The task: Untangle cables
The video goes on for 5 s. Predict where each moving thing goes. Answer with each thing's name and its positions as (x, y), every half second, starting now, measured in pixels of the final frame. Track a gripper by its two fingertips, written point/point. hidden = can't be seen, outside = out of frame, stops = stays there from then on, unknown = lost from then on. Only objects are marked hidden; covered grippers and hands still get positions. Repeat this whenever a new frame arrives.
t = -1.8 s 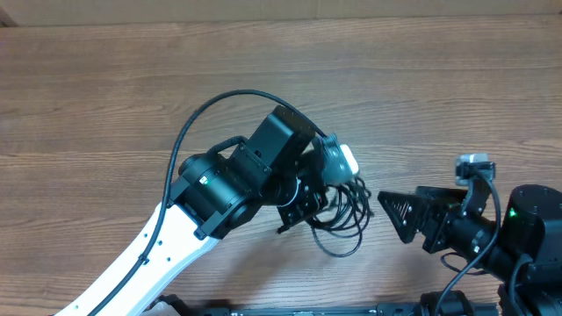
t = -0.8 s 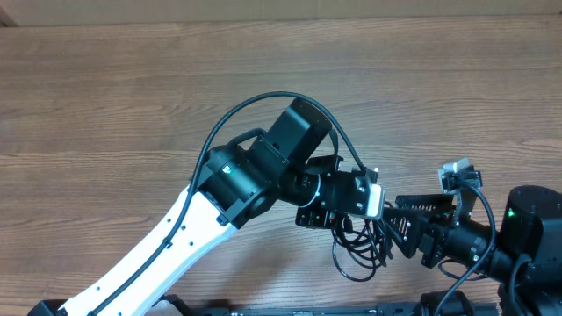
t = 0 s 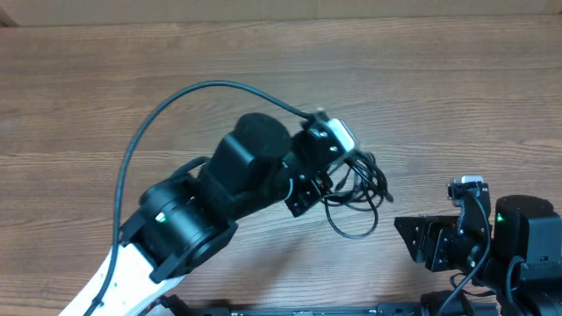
black cable with slim plugs: (356, 183) (351, 181) (361, 178) (363, 183) (348, 183) (328, 177) (334, 211) (351, 228) (362, 251) (350, 174) (366, 147)
thin black USB cable: (357, 195) (355, 194) (367, 187) (369, 189) (354, 189) (332, 183) (338, 217) (360, 237) (376, 258) (354, 179) (375, 153)
black cable with silver plugs: (361, 183) (355, 181) (364, 180) (366, 186) (350, 185) (330, 178) (337, 211) (356, 230) (373, 251) (351, 174) (370, 147)
robot's left gripper: (340, 156)/(340, 156) (314, 145)/(315, 145) (350, 171)/(350, 171) (361, 189)/(361, 190) (325, 174)/(326, 174) (303, 181)/(303, 181) (313, 194)/(313, 194) (339, 214)/(339, 214) (354, 239)/(354, 239) (326, 173)/(327, 173) (347, 143)/(347, 143)
robot's right gripper: (398, 222)/(424, 220) (376, 195)/(407, 185) (388, 170)/(425, 174) (399, 172)/(438, 192) (384, 184)/(426, 191) (383, 175)/(426, 163) (368, 199)/(404, 166) (370, 180)/(409, 148) (416, 163)/(469, 168) (400, 184)/(444, 195) (370, 185)/(390, 185)

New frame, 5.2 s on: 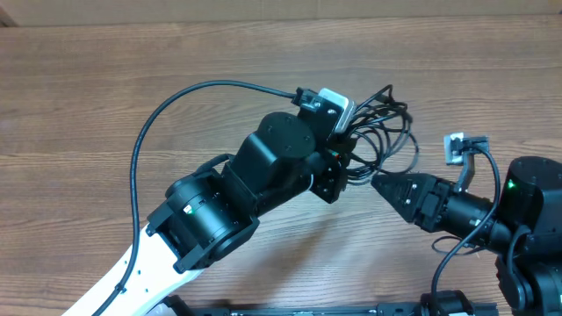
black cable with slim plugs: (373, 136) (388, 145) (376, 162) (360, 191) (344, 219) (332, 206) (323, 167) (332, 161) (343, 154) (354, 143) (366, 132)
thin black USB cable: (384, 142) (400, 146) (391, 162) (370, 194) (349, 226) (337, 216) (330, 179) (333, 175) (344, 167) (365, 153) (387, 139)
black cable with silver plugs: (378, 136) (393, 145) (383, 163) (370, 190) (358, 217) (342, 206) (325, 169) (335, 164) (347, 156) (362, 145) (377, 134)
robot's left gripper: (353, 141)/(353, 141) (373, 151)/(373, 151) (336, 143)/(383, 172) (328, 162)/(354, 201) (344, 167)/(359, 224) (349, 192)/(350, 193) (319, 141)/(319, 141) (338, 118)/(339, 118) (373, 108)/(373, 108) (430, 122)/(430, 121) (387, 105)/(388, 105)
robot's right gripper: (375, 181)/(384, 182) (378, 174)/(382, 174) (385, 183)/(385, 183) (392, 190)/(392, 190) (371, 194)/(371, 194) (364, 206)/(364, 206) (373, 189)/(404, 181) (372, 184)/(408, 177) (364, 167)/(397, 164) (375, 143)/(412, 152) (391, 150)/(432, 163)

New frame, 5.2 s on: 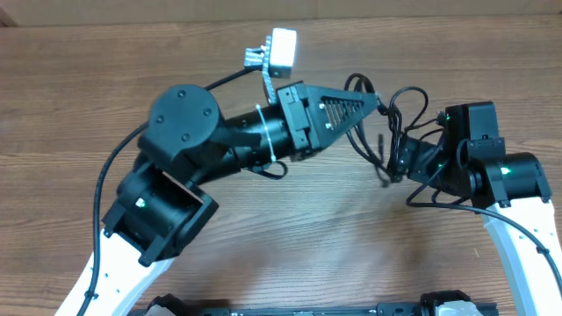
black cable with slim plugs: (371, 127) (302, 108) (241, 115) (272, 123) (332, 128) (351, 129) (326, 127) (272, 111) (231, 113) (181, 140) (166, 168)
thin black USB cable: (395, 133) (342, 140) (280, 159) (294, 175) (328, 175) (355, 160) (362, 149) (351, 142) (351, 141) (366, 175) (386, 215)
black cable with silver plugs: (383, 130) (317, 120) (251, 129) (277, 138) (330, 141) (354, 136) (344, 132) (309, 122) (286, 123) (303, 163) (350, 207)
robot's left gripper: (372, 98)/(372, 98) (267, 45)/(267, 45) (211, 74)/(211, 74) (261, 74)/(261, 74) (349, 99)/(350, 99) (360, 95)/(360, 95) (296, 85)/(296, 85) (223, 60)/(223, 60) (136, 55)/(136, 55) (75, 77)/(75, 77) (75, 89)/(75, 89)
robot's right gripper: (397, 159)/(439, 173) (382, 174)/(427, 183) (361, 184)/(399, 186) (354, 166)/(388, 164) (344, 177)/(379, 161) (384, 153)/(431, 165) (442, 158)/(484, 188) (462, 164)/(504, 196) (474, 168)/(513, 204) (482, 170)/(519, 207) (473, 163)/(511, 198)

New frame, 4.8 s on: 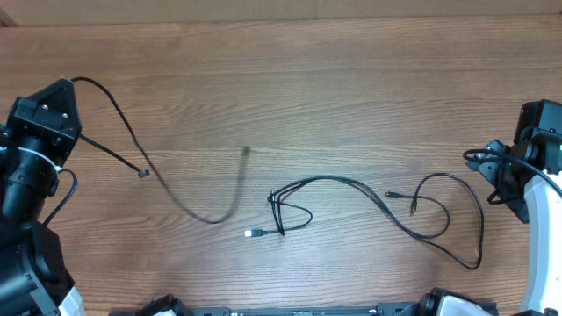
black cable with slim plugs: (158, 165) (175, 172) (190, 184) (204, 197) (210, 203) stops
thin black USB cable: (386, 215) (386, 215) (386, 215) (386, 215) (386, 215) (387, 216) (389, 217) (362, 196) (324, 168) (287, 139) (281, 134)
black cable with silver plugs: (350, 207) (350, 207) (350, 207) (350, 207) (350, 207) (350, 207) (352, 206) (336, 177) (312, 138) (289, 100) (289, 101)
robot's left gripper: (67, 83)/(67, 83) (108, 94)/(109, 94) (208, 107)/(223, 101) (261, 155)/(303, 170) (261, 199)/(299, 205) (275, 216)/(293, 218) (281, 219)/(297, 218) (303, 202)/(304, 202) (263, 9)/(264, 9) outside (224, 49)/(284, 46)
robot's right gripper: (482, 168)/(520, 206) (450, 156)/(489, 184) (439, 154)/(477, 179) (437, 153)/(475, 176) (437, 153)/(475, 176) (437, 152)/(475, 176) (437, 150)/(476, 174) stops

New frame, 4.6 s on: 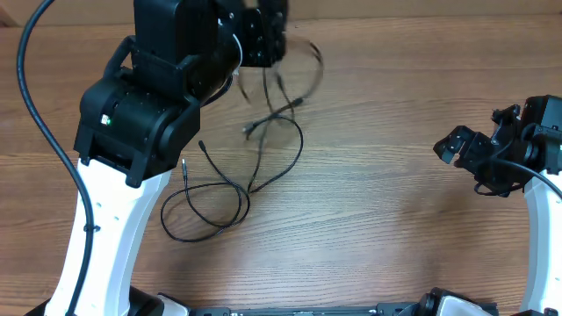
thin black USB cable: (277, 132) (283, 135) (289, 139) stops
black cable with silver plugs: (283, 90) (291, 106) (299, 122) (302, 128) (302, 128) (302, 128) (302, 128) (302, 128) (302, 128) (302, 128) (309, 123)
robot's left gripper: (244, 6)/(290, 4) (200, 77)/(261, 70) (169, 119)/(223, 112) (126, 161)/(178, 151) (140, 178)/(189, 174) (148, 176)/(193, 169) (156, 168)/(199, 173) (97, 161)/(156, 158) (102, 162)/(159, 159) stops
robot's right gripper: (437, 148)/(475, 171) (435, 147)/(471, 170) (427, 144)/(461, 167) (426, 145)/(460, 166) (378, 130)/(413, 150) (361, 104)/(399, 124) (360, 98)/(398, 117) (359, 92)/(396, 113) (359, 92)/(396, 114) (359, 89)/(395, 111) (344, 83)/(377, 105)

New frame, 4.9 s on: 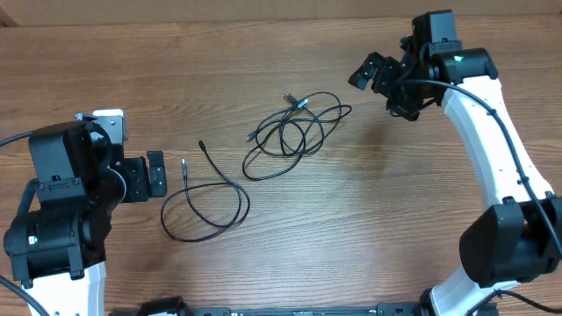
thin black USB cable: (292, 140) (300, 134) (309, 127) (332, 160) (335, 190) stops
black cable with silver plugs: (302, 128) (336, 103) (370, 77) (435, 92) (504, 138) (544, 194) (527, 204) (521, 201) (520, 193) (521, 192) (529, 205)
robot's right gripper: (352, 81)/(386, 103) (328, 113)/(329, 114) (379, 22)/(379, 22) outside outside outside outside outside outside outside outside

